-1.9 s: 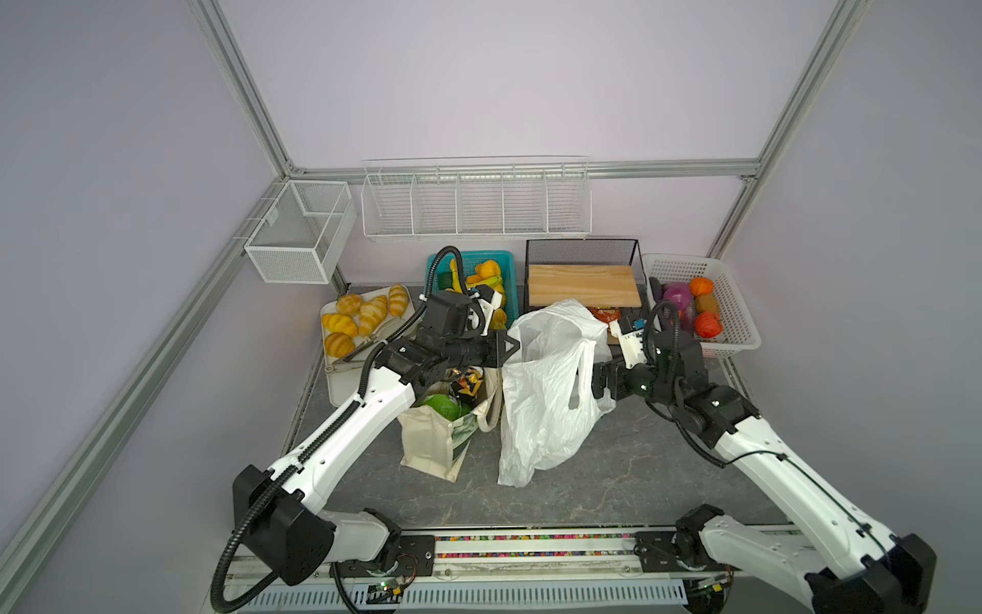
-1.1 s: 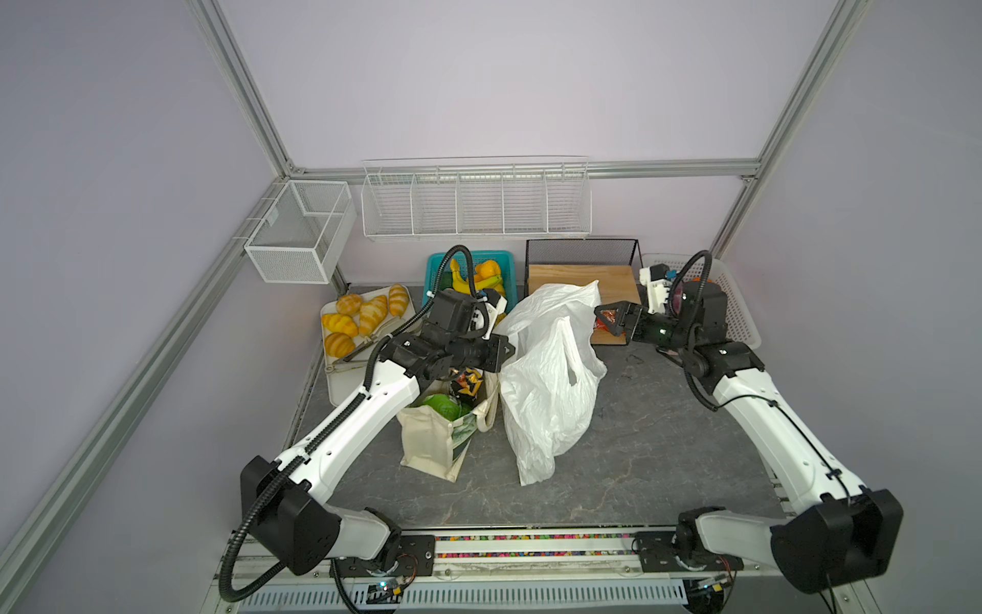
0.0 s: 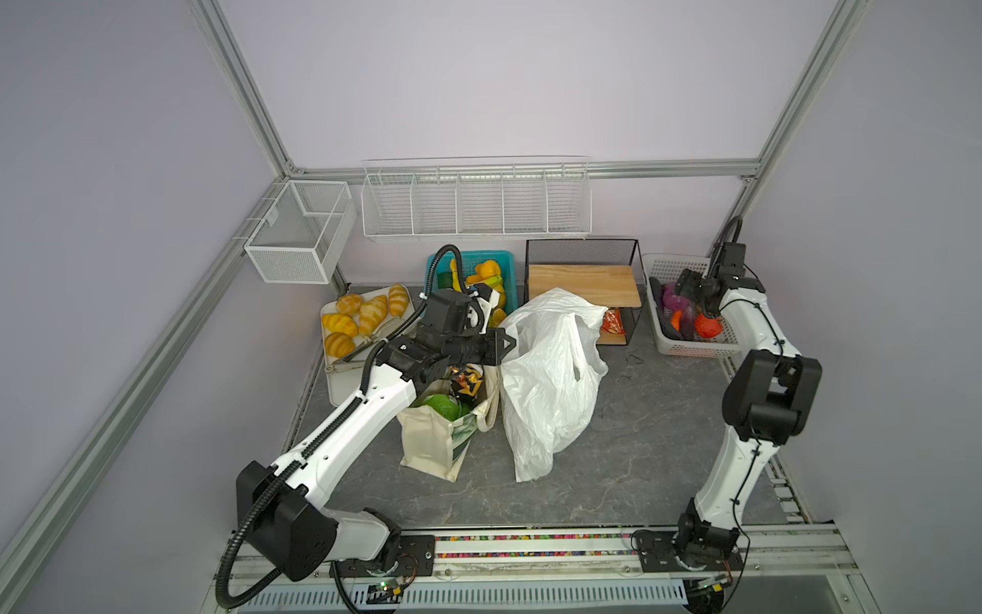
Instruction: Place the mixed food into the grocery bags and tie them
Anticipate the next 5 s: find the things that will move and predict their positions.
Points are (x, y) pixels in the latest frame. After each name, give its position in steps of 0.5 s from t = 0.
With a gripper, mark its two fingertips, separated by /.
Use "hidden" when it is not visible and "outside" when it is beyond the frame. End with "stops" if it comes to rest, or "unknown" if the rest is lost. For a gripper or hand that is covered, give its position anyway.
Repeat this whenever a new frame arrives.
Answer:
white plastic bag: (551, 376) (551, 376) (551, 376) (551, 376) (551, 378) (551, 379) (546, 384) (542, 389) stops
purple onion: (675, 301) (675, 301) (675, 301) (677, 296) (654, 325) (631, 353) hidden hidden hidden hidden hidden
right gripper: (674, 295)/(687, 284) (665, 301)/(682, 292) (664, 302)/(682, 293) (667, 296)/(684, 287) (640, 328)/(658, 319) (612, 361)/(632, 350) (591, 371)/(604, 357) (570, 381)/(576, 364) (569, 388)/(569, 367) (600, 374)/(617, 357) (657, 335)/(678, 321)

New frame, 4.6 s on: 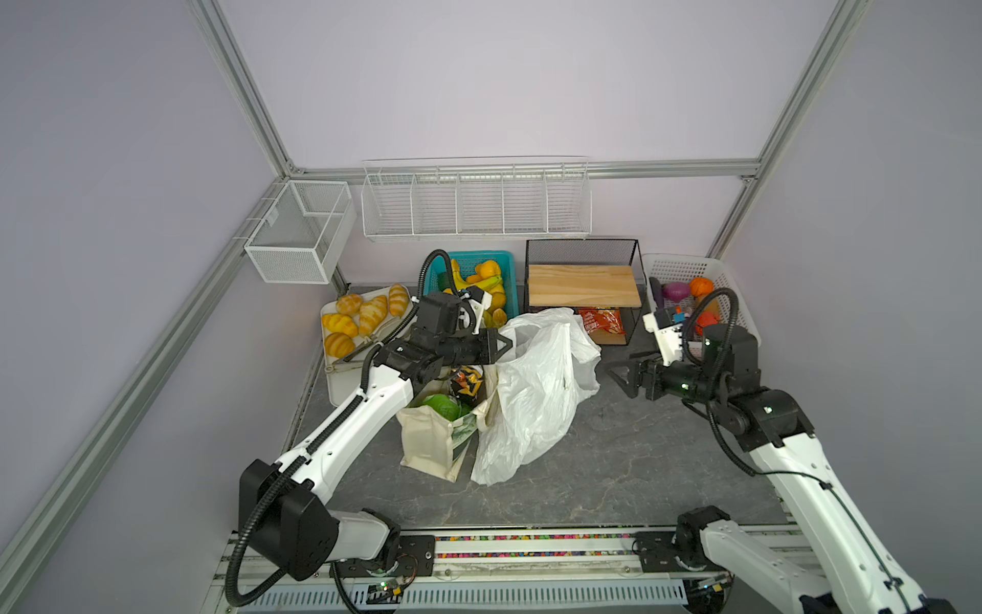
right gripper: (608, 370)/(629, 355) (669, 326)/(690, 312) (687, 318)/(709, 305) (689, 324)/(714, 315) (690, 326)/(712, 317) (687, 312)/(707, 303) (679, 315)/(698, 304) (641, 334)/(657, 321) (596, 356)/(606, 341) (559, 375)/(565, 358) (557, 382)/(563, 364)

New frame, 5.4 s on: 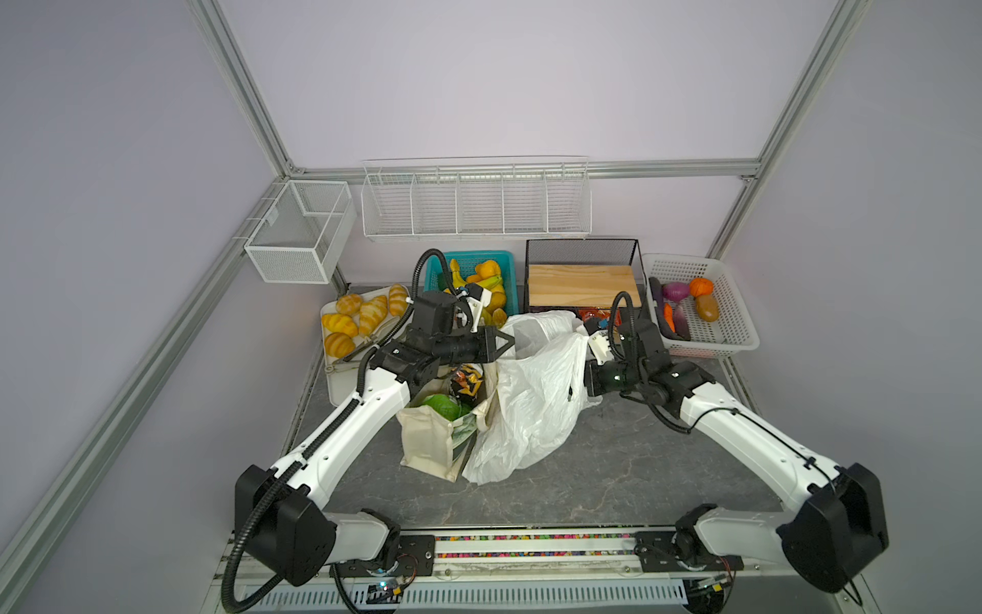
dark eggplant with green stem: (666, 322) (666, 322) (666, 322) (666, 322) (666, 322) (666, 322) (666, 322) (669, 320) (672, 314) (663, 310) (625, 335)
right gripper: (565, 387)/(571, 364) (586, 371)/(603, 361) (645, 333)/(662, 319) (676, 312)/(693, 299) (666, 318)/(683, 308) (658, 323)/(675, 316) (658, 324)/(673, 318) (661, 324)/(676, 318) (665, 319)/(680, 313) (655, 319)/(671, 311) (614, 348)/(630, 337)

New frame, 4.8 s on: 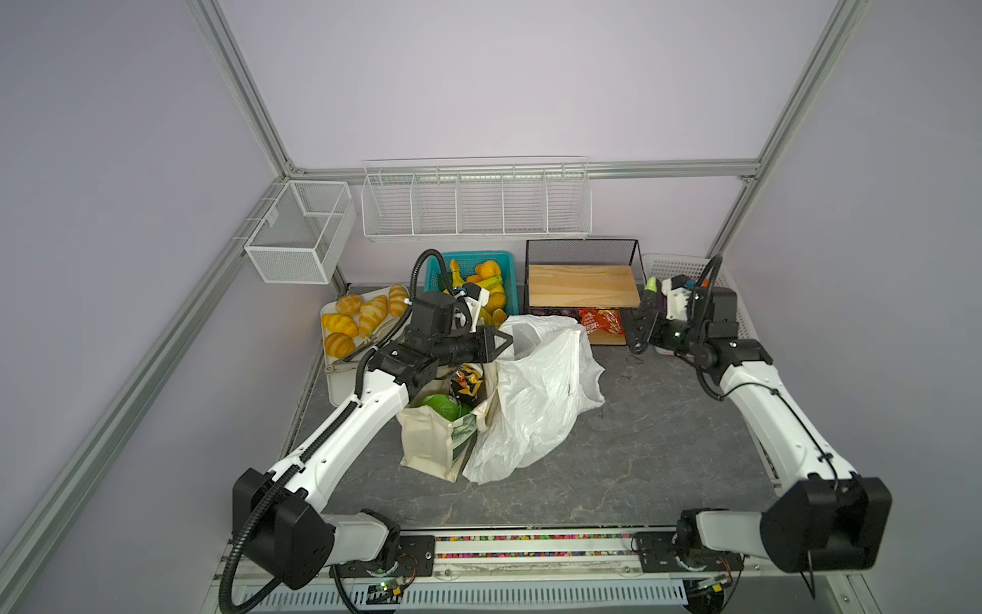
dark eggplant with green stem: (648, 313) (591, 368) (554, 361) hidden hidden hidden hidden hidden hidden hidden hidden
right gripper: (637, 325)/(654, 315) (580, 382)/(595, 370) (552, 379)/(566, 367) (550, 393)/(562, 377) (553, 402)/(564, 384) (580, 389)/(594, 376) (649, 347)/(664, 330) (682, 313)/(700, 300) (681, 319)/(700, 311) (685, 320)/(701, 314) (685, 310)/(701, 303)

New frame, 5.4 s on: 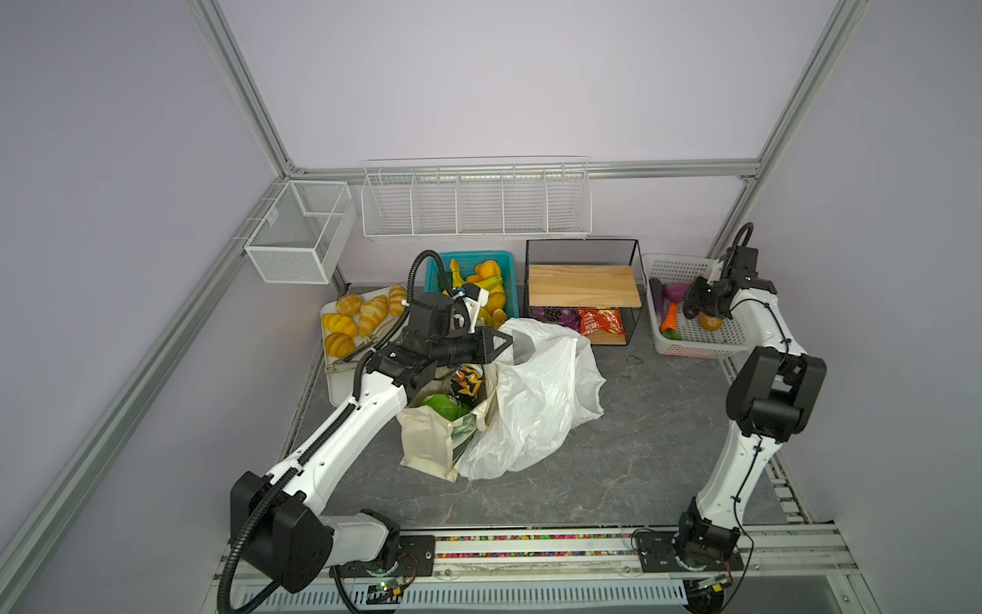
purple eggplant: (694, 298) (648, 319) (603, 340) (577, 350) (546, 365) hidden hidden hidden hidden hidden hidden
right gripper: (686, 302)/(701, 295) (641, 332)/(657, 324) (596, 363)/(613, 354) (574, 376)/(589, 367) (546, 394)/(561, 381) (548, 401)/(562, 385) (571, 385)/(586, 384) (574, 394)/(586, 386) (575, 382)/(582, 377) (585, 359)/(590, 356) (589, 348)/(594, 345)

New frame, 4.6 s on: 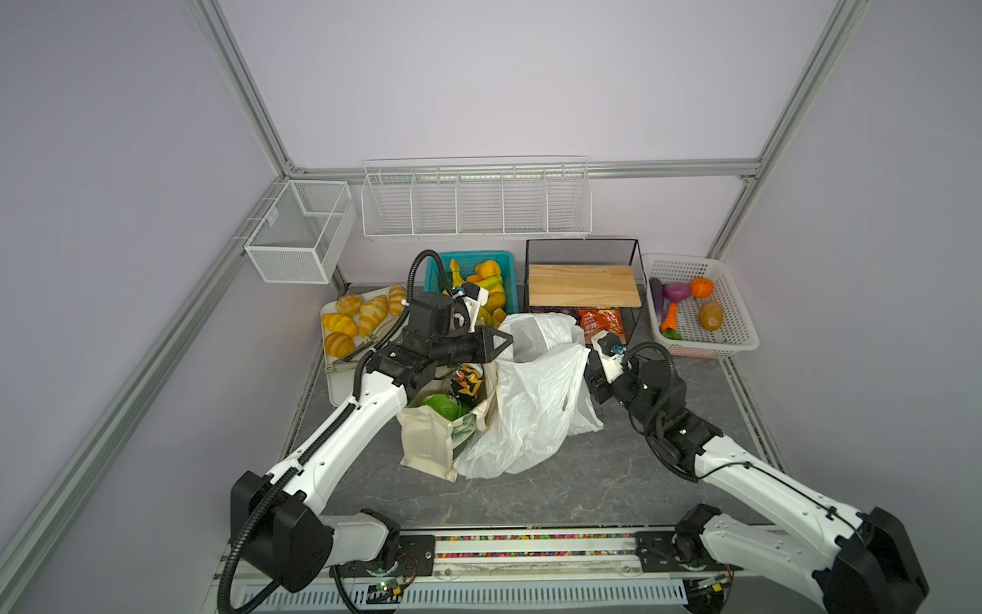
white plastic bag: (535, 396) (540, 395) (552, 398) (556, 397) (558, 396) (562, 394) (575, 382) stops
left gripper: (514, 341)/(514, 338) (513, 341)/(512, 335) (524, 354)/(512, 335) (590, 395)/(566, 379) (623, 401)/(612, 388) (595, 392)/(591, 386) (540, 316)/(536, 313) (541, 305)/(536, 301) (547, 307)/(538, 303) (583, 286)/(569, 285) (594, 301)/(580, 296)
right gripper: (588, 355)/(592, 352) (593, 351)/(597, 348) (605, 360)/(609, 357) (603, 362)/(606, 359) (605, 363)/(608, 359) (618, 363)/(621, 360) (662, 363)/(666, 359) (672, 362)/(677, 359) (659, 356)/(663, 352) (655, 353)/(659, 350) (652, 352)/(657, 348)

